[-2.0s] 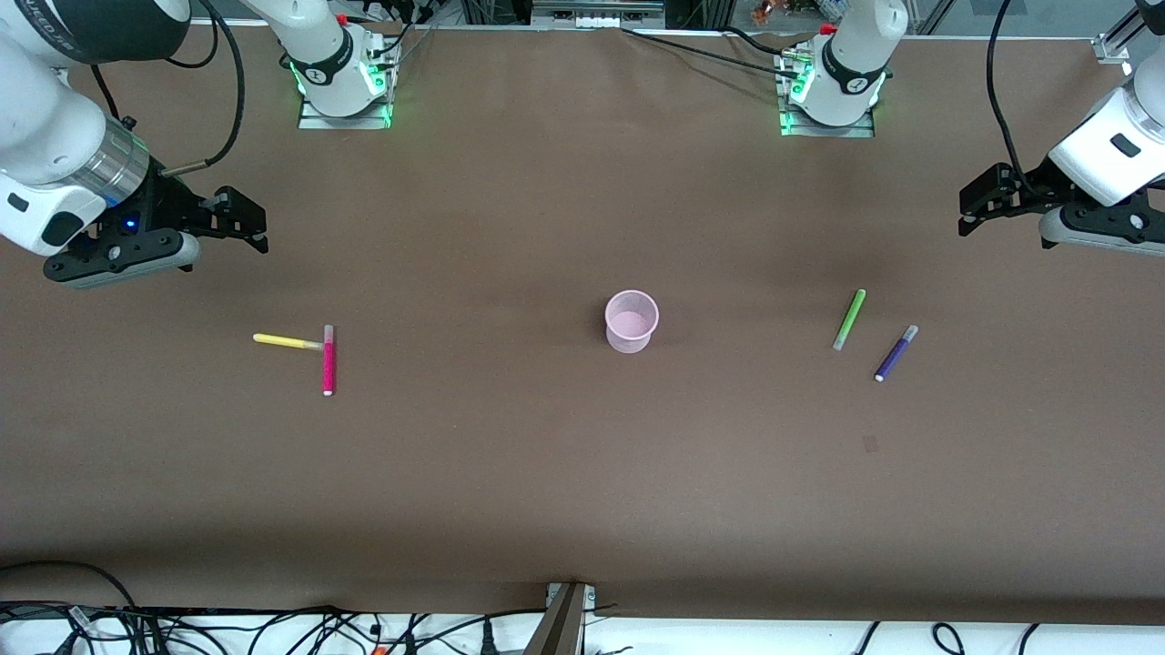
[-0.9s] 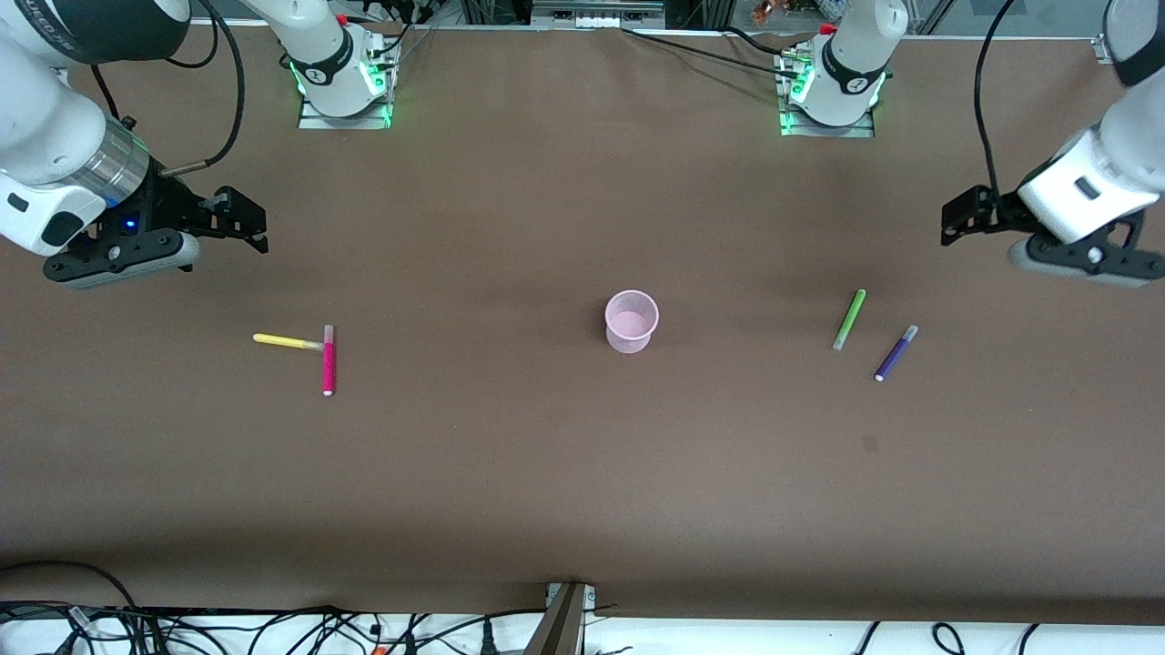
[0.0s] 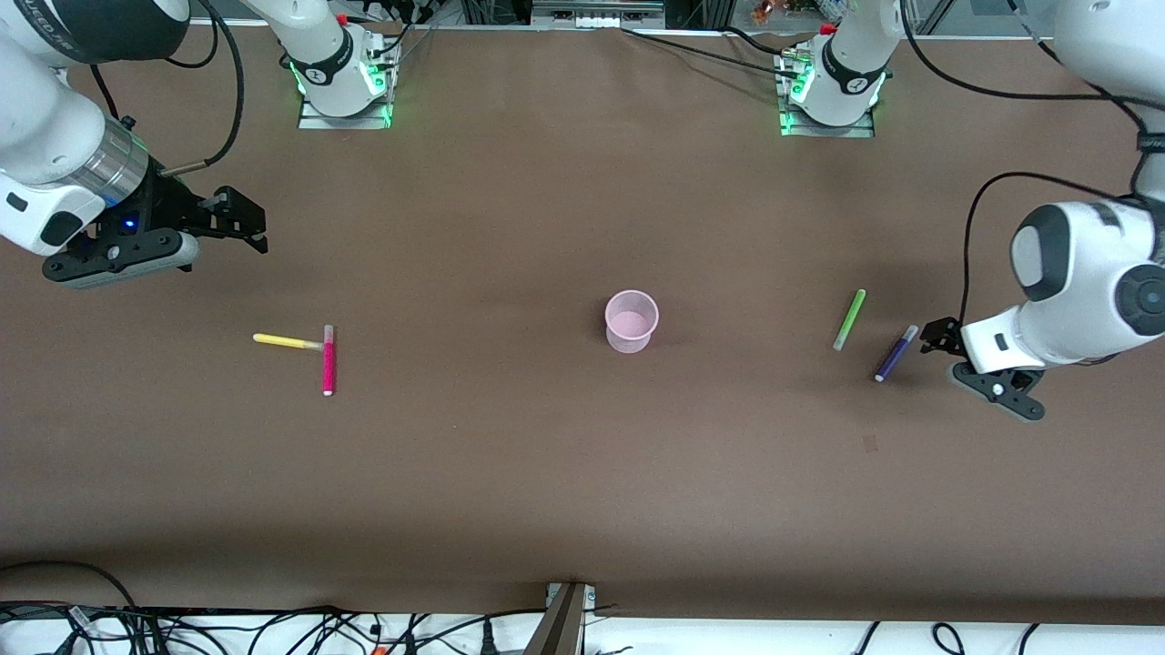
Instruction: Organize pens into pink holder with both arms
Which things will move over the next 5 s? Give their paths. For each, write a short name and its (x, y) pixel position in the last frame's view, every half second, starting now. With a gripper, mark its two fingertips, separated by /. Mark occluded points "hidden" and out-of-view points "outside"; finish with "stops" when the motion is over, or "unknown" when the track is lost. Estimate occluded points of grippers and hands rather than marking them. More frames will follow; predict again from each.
purple pen: (896, 353) (896, 353) (896, 353) hidden hidden hidden hidden (650, 298) (615, 295) (618, 312) (622, 324)
robot's left gripper: (927, 347)/(977, 375) (889, 353)/(932, 382) (875, 360)/(912, 387) (887, 375)/(895, 382) (890, 378)/(898, 384) (865, 358)/(872, 366) (718, 300)/(722, 311) (638, 293)/(642, 304) (599, 297)/(604, 307) (607, 322)/(611, 332) (602, 320)/(609, 336)
robot's right gripper: (191, 265)/(261, 248) (191, 265)/(261, 248) (191, 265)/(261, 248) (191, 265)/(261, 248) (191, 265)/(261, 248) (190, 265)/(260, 249) (194, 280)/(263, 264) (224, 320)/(286, 306) (263, 348)/(318, 335) (289, 373)/(339, 362) (302, 383)/(341, 375)

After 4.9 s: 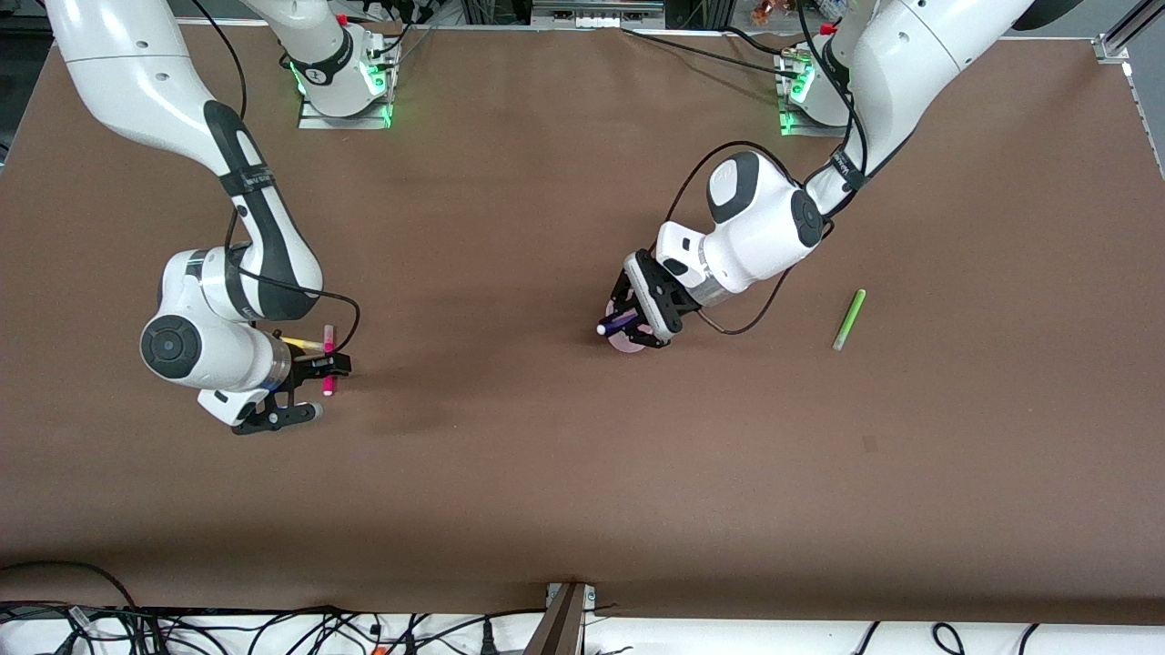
pink pen: (329, 360) (329, 360) (329, 360) (329, 360) (329, 360) (328, 360) (378, 347) (453, 328) (529, 309) (635, 280) (662, 306)
robot's left gripper: (604, 324)/(608, 333) (593, 302)/(611, 342) (610, 296)/(632, 349) (693, 283)/(717, 336) (796, 265)/(848, 305) (935, 251)/(1010, 273) (1004, 221)/(1083, 221) (988, 242)/(1064, 241) (985, 242)/(1060, 242) (969, 240)/(1045, 243) (966, 240)/(1042, 243)
robot's right gripper: (299, 379)/(342, 371) (306, 389)/(341, 382) (312, 388)/(340, 383) (314, 387)/(340, 382) (319, 385)/(337, 382) (321, 385)/(333, 382) (327, 387)/(335, 385) (388, 383)/(397, 379) (516, 330)/(525, 325) (631, 291)/(640, 286) (660, 318)/(669, 313)

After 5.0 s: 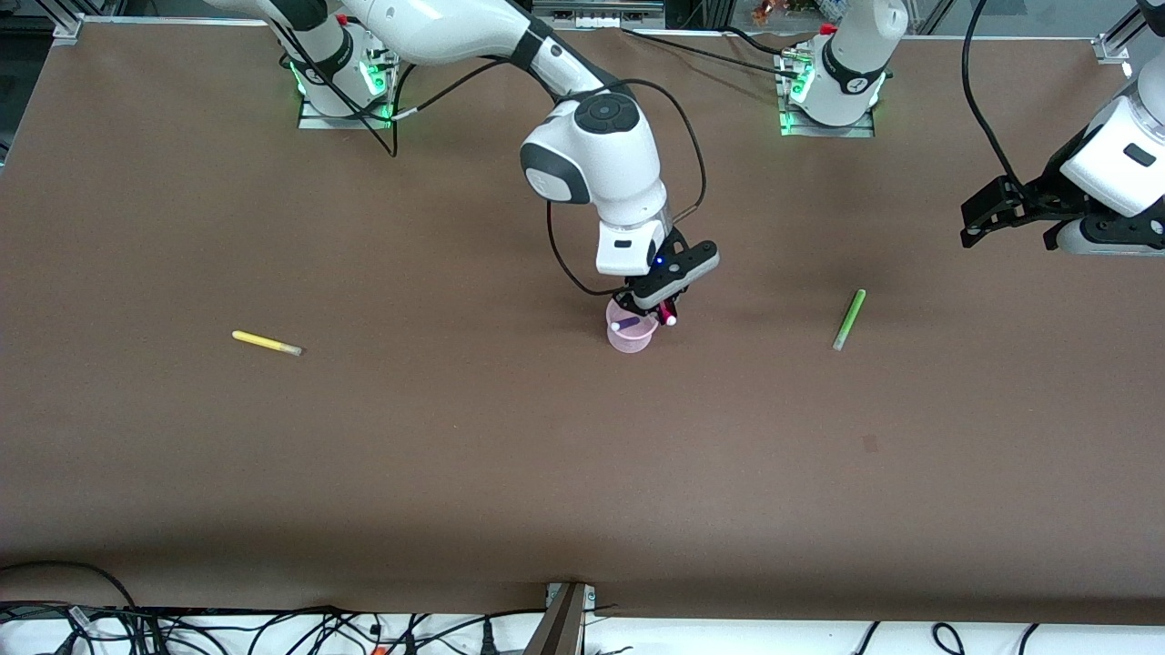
pink pen: (663, 307) (661, 333) (661, 336) (668, 329) (660, 332) (652, 326) (644, 319) stops
robot's right gripper: (660, 319)/(669, 314) (663, 347)/(671, 342) (662, 351)/(670, 346) (668, 344)/(676, 339) (659, 347)/(667, 341) (658, 347)/(669, 339) (650, 349)/(678, 331) (596, 355)/(650, 333) (487, 326)/(550, 314) (379, 288)/(444, 275) (273, 248)/(338, 234)

